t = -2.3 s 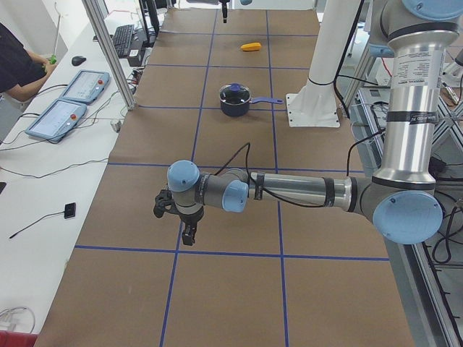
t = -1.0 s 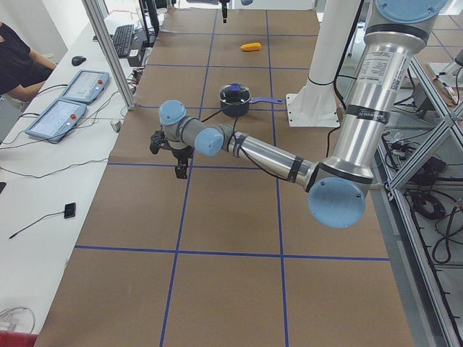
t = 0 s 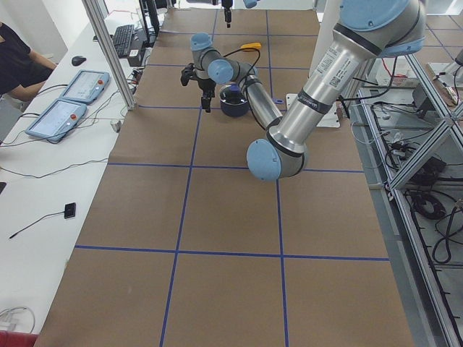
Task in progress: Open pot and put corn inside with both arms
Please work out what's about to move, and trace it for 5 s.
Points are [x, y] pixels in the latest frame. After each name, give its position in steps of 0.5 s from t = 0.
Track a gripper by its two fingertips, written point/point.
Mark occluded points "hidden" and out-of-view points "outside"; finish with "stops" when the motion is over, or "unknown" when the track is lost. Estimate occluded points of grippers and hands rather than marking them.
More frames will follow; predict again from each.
glass lid with blue knob: [235, 93] [235, 93] [235, 93] [235, 93] [235, 93] [235, 93] [235, 93] [233, 92] [227, 92] [222, 92] [217, 99]
robot's left gripper: [208, 113]/[212, 99] [217, 97]/[221, 85] [222, 89]/[227, 78] [229, 90]/[234, 79] [229, 92]/[235, 81] [232, 93]/[237, 82] [234, 93]/[238, 85] [235, 91]/[238, 84] [231, 86]/[235, 78] [222, 89]/[226, 80] [217, 95]/[221, 86]
robot's right gripper: [229, 28]/[227, 22] [237, 32]/[235, 27] [244, 36]/[242, 30] [246, 38]/[243, 32] [246, 39]/[244, 33] [248, 41]/[245, 35] [249, 43]/[246, 37] [250, 44]/[247, 39] [253, 47]/[249, 41] [257, 50]/[253, 44] [256, 50]/[254, 47]

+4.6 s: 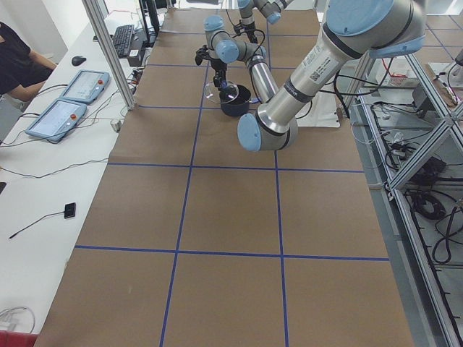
glass lid with blue knob: [221, 92] [215, 101] [211, 115] [208, 134] [208, 147] [208, 161] [208, 171] [209, 177] [211, 184] [211, 187] [211, 187]
yellow corn cob: hidden hidden [242, 49] [233, 54] [232, 65] [230, 77] [231, 86] [234, 93] [237, 100] stops
robot's left gripper: [221, 90]/[224, 82] [215, 98]/[219, 89] [209, 115]/[214, 105] [204, 136]/[211, 126] [201, 152]/[209, 142] [202, 162]/[210, 152] [206, 173]/[214, 163] [206, 181]/[214, 171] [206, 188]/[214, 177] [207, 187]/[215, 176] [206, 188]/[216, 173]
robot's right gripper: [257, 50]/[253, 45] [256, 50]/[254, 47] [245, 51]/[243, 49] [236, 56]/[235, 55] [233, 65]/[232, 63] [232, 79]/[230, 77] [236, 89]/[234, 86] [239, 89]/[235, 85] [236, 83]/[231, 77] [233, 80]/[228, 74] [229, 76]/[224, 70]

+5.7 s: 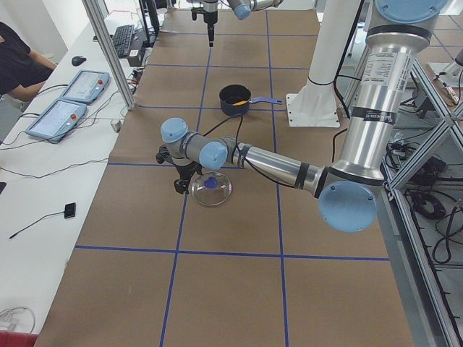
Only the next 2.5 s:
robot's left gripper: [187, 192]/[200, 175] [183, 214]/[196, 195] [190, 227]/[201, 207] [190, 229]/[201, 208] [193, 234]/[204, 212] [194, 235]/[205, 213]
robot's right gripper: [212, 47]/[211, 40] [213, 37]/[211, 29] [211, 17]/[210, 9] [219, 9]/[219, 3] [228, 11]/[229, 6] [230, 12]/[230, 6]

